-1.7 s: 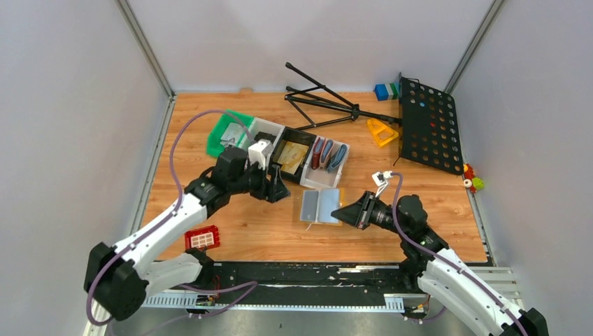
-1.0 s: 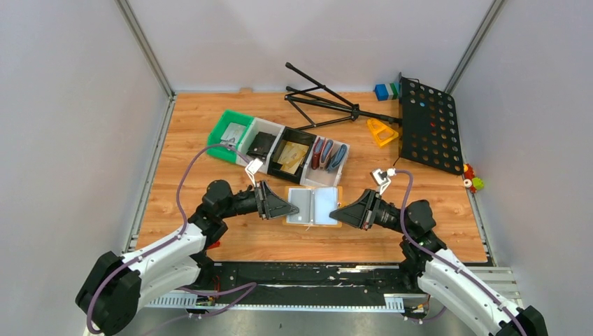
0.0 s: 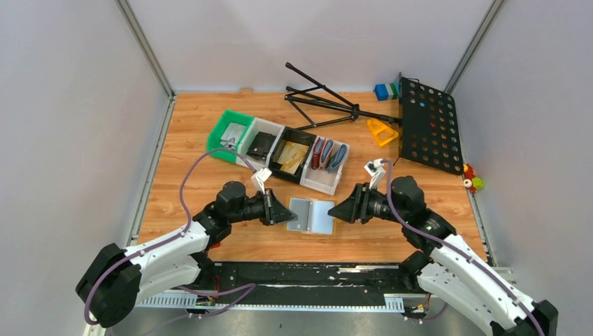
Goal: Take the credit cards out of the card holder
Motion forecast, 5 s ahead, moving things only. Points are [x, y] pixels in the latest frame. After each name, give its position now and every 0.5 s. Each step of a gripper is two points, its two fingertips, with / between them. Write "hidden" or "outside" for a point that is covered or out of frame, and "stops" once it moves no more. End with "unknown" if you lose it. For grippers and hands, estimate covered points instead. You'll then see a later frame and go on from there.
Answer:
yellow card holder with clear sleeves: [311, 216] [314, 215] [317, 215] [316, 219] [313, 225] [309, 229] [309, 232] stops
black credit card: [299, 214] [303, 214] [307, 214] [306, 217] [303, 221] [300, 226] [300, 229] stops
robot's left gripper: [297, 216]/[297, 216] [303, 216]/[303, 216] [304, 215]/[304, 215] [305, 216]/[305, 216] [300, 221]/[300, 221] [295, 228]/[295, 228] [297, 230]/[300, 230] [301, 230]/[304, 230] [305, 231]/[305, 231] [300, 231]/[300, 231] [298, 230]/[298, 230]
robot's right gripper: [329, 212]/[334, 211] [310, 226]/[314, 226] [309, 223]/[314, 222] [310, 222]/[314, 221] [319, 221]/[323, 221] [318, 231]/[320, 231] [314, 234]/[315, 234] [313, 235]/[314, 235] [311, 236]/[313, 235] [319, 230]/[325, 229] [316, 227]/[325, 225]

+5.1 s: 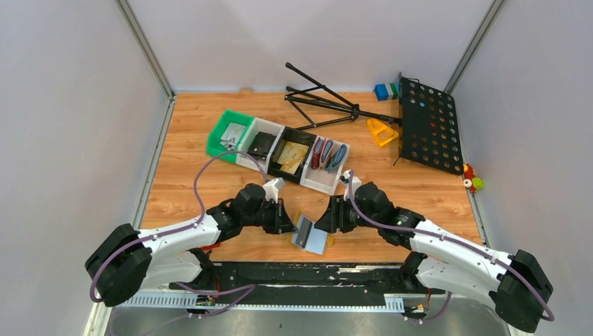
yellow card holder with clear sleeves: [310, 235] [311, 234] [313, 235] [315, 236] [318, 232] [321, 227] [322, 223] [323, 221] [317, 215] [301, 215] [281, 218]
black credit card: [303, 232] [303, 231] [306, 233] [308, 233] [311, 230] [316, 224] [318, 221] [319, 219] [325, 217] [328, 215] [311, 193]
robot's left gripper: [297, 230]/[297, 230] [297, 228]/[302, 229] [298, 231]/[303, 231] [303, 233]/[304, 233] [306, 229]/[306, 229] [311, 223]/[311, 223] [312, 220]/[312, 220] [312, 219]/[312, 219] [305, 213]/[305, 213] [290, 213]/[290, 213] [273, 221]/[273, 221]
robot's right gripper: [316, 226]/[324, 224] [313, 235]/[317, 235] [311, 235]/[316, 235] [312, 236]/[316, 235] [316, 231]/[324, 230] [320, 224]/[325, 224] [323, 223]/[327, 224] [322, 222]/[323, 222] [330, 219]/[330, 219] [333, 220]/[333, 220] [322, 201]/[322, 201]

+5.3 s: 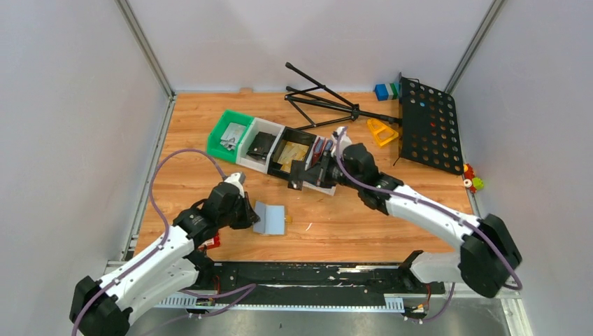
yellow card holder with clear sleeves: [270, 219] [255, 214] [257, 213] [269, 215] [280, 223] [289, 228] [297, 232] [298, 232] [301, 232] stops
black credit card: [296, 174] [272, 146] [261, 146] stops
robot's left gripper: [258, 218]/[258, 218] [244, 215]/[244, 215] [244, 215]/[244, 215] [258, 216]/[258, 216] [268, 221]/[268, 221] [278, 229]/[278, 229] [286, 230]/[287, 230] [285, 229]/[290, 229] [291, 229]/[295, 229] stops
robot's right gripper: [300, 176]/[300, 176] [266, 146]/[266, 146] [255, 137]/[262, 138] [277, 134]/[295, 131] [314, 172]/[336, 167] [319, 208]/[335, 202] [314, 230]/[319, 228] [305, 237]/[306, 237] [301, 236]/[302, 236] [299, 235]/[303, 235] [297, 234]/[311, 232]

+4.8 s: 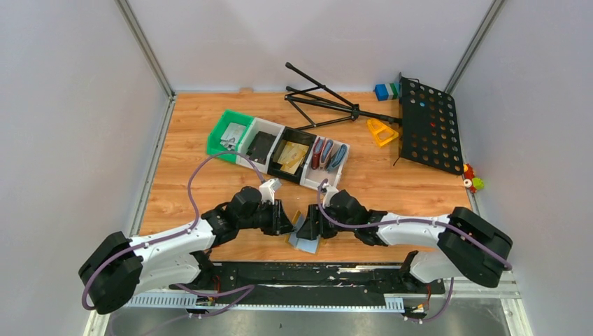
robot's left gripper: [294, 229]/[297, 230] [294, 228]/[298, 229] [295, 230]/[296, 230] [293, 232]/[296, 232] [291, 234]/[295, 235] [292, 235]/[295, 235] [292, 237]/[295, 237] [291, 237]/[294, 237] [295, 234]/[302, 234] [313, 235]/[320, 237] [316, 239]/[324, 241]
robot's right gripper: [297, 235]/[308, 233] [298, 231]/[314, 232] [297, 223]/[312, 230] [294, 223]/[307, 230] [299, 224]/[304, 226] [300, 227]/[301, 227] [301, 232]/[301, 232] [303, 233]/[303, 234] [317, 222]/[329, 224] [334, 224]/[348, 226] [337, 222]/[351, 224]

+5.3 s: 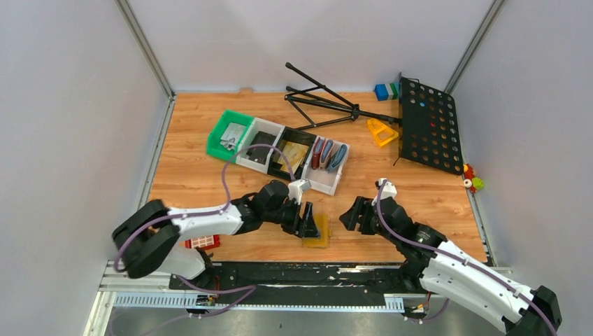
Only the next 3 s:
robot's left gripper: [307, 230]/[321, 235] [271, 191]/[294, 201] [205, 182]/[232, 176] [198, 175]/[225, 172] [193, 173]/[218, 170] [200, 166]/[224, 164] [200, 167]/[226, 165]
robot's right gripper: [341, 218]/[356, 219] [347, 195]/[373, 191] [385, 167]/[411, 174] [388, 168]/[415, 170] [395, 166]/[421, 169] [387, 165]/[413, 165] [386, 164]/[412, 163]

